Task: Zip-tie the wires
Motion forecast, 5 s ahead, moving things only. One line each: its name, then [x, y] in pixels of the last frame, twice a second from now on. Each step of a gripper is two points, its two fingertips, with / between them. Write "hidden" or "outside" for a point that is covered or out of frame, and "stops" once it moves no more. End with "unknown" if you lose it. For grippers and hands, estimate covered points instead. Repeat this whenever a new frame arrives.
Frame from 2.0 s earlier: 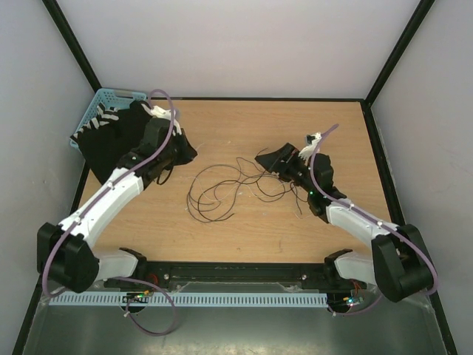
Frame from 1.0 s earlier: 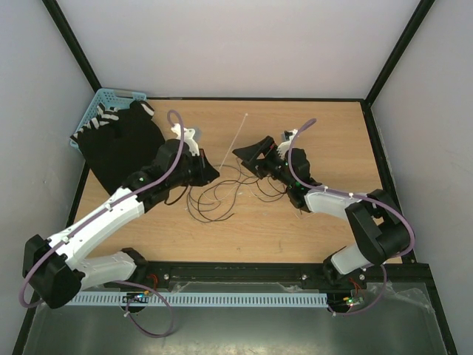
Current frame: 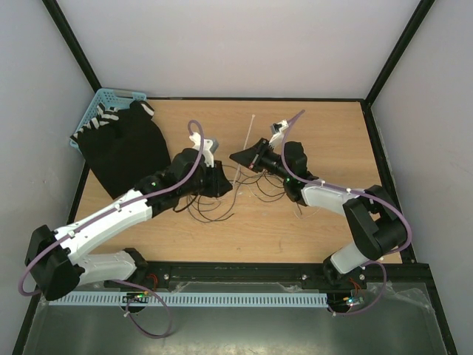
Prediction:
white zip tie: [243, 152] [237, 162] [239, 176] [234, 186] [229, 189] [226, 192] [219, 204] [213, 216] [216, 158] [222, 123] [222, 133]
robot's left gripper: [224, 185]/[232, 187] [199, 162]/[216, 166] [214, 162]/[220, 170] [224, 165]/[227, 177] [229, 168]/[229, 169] [226, 168]/[227, 169] [228, 181]/[228, 182] [216, 207]/[215, 207] [219, 130]/[219, 131] [221, 102]/[222, 102] [219, 114]/[220, 114]
robot's right gripper: [230, 156]/[230, 156] [225, 172]/[225, 172] [228, 189]/[228, 189] [224, 200]/[224, 200] [218, 202]/[218, 202] [236, 203]/[242, 173] [261, 198]/[278, 170] [263, 196]/[283, 170] [266, 188]/[287, 167] stops

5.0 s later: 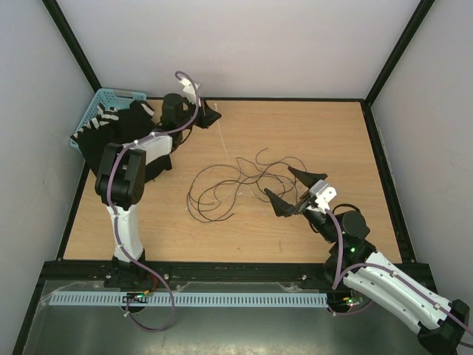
white zip tie: [222, 134] [226, 154] [232, 169] [236, 176] [239, 180] [238, 181] [237, 181] [234, 183] hidden [236, 187] [236, 189]
robot's left gripper: [219, 114]/[220, 114] [225, 138]/[225, 138] [231, 154]/[231, 154] [237, 162]/[237, 162] [238, 167]/[238, 167] [237, 168]/[238, 168] [238, 168]/[238, 169] [237, 172]/[237, 173] [236, 174]/[236, 174] [237, 177]/[237, 177] [239, 177]/[239, 177]
robot's right gripper: [264, 189]/[286, 168] [256, 191]/[276, 170] [253, 195]/[271, 174] [251, 199]/[267, 180] [250, 203]/[265, 183] [242, 208]/[247, 200] [240, 213]/[244, 210] [227, 210]/[230, 208] [215, 204]/[222, 198] [232, 206]/[245, 189] [244, 205]/[252, 183]

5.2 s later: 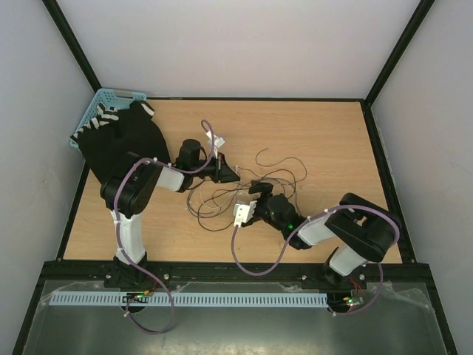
robot's right gripper: [245, 203]/[250, 182] [240, 198]/[243, 178] [238, 197]/[239, 177] [235, 201]/[237, 181] [231, 206]/[234, 185] [228, 215]/[229, 195] [228, 213]/[228, 200] [227, 208]/[227, 208] [226, 209]/[226, 205] [231, 219]/[231, 199] [227, 210]/[233, 186]

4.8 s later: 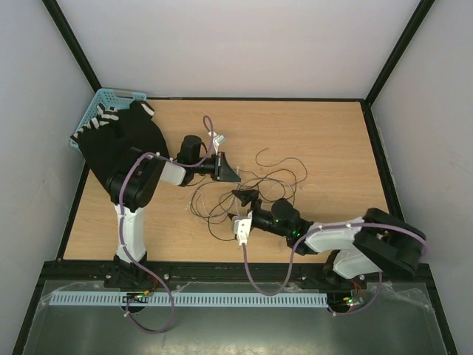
robot's right gripper: [228, 215]/[231, 193] [233, 204]/[239, 181] [242, 205]/[242, 185] [237, 200]/[236, 181] [233, 205]/[232, 186] [231, 209]/[230, 191] [230, 212]/[228, 194] [228, 214]/[226, 197] [227, 215]/[225, 204] [227, 212]/[227, 212] [225, 212]/[225, 212]

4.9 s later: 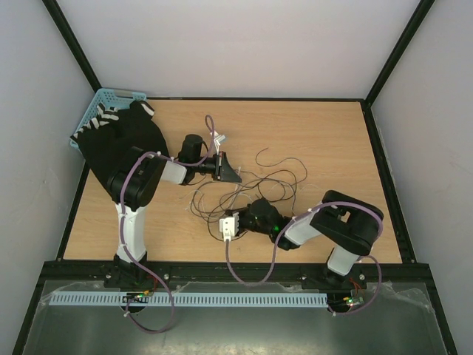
robot's left gripper: [241, 180]/[241, 180] [241, 181]/[241, 181] [240, 183]/[240, 183] [239, 192]/[239, 192] stops
robot's right gripper: [225, 212]/[225, 212] [229, 211]/[229, 211] [234, 210]/[234, 210] [237, 212]/[237, 212] stops

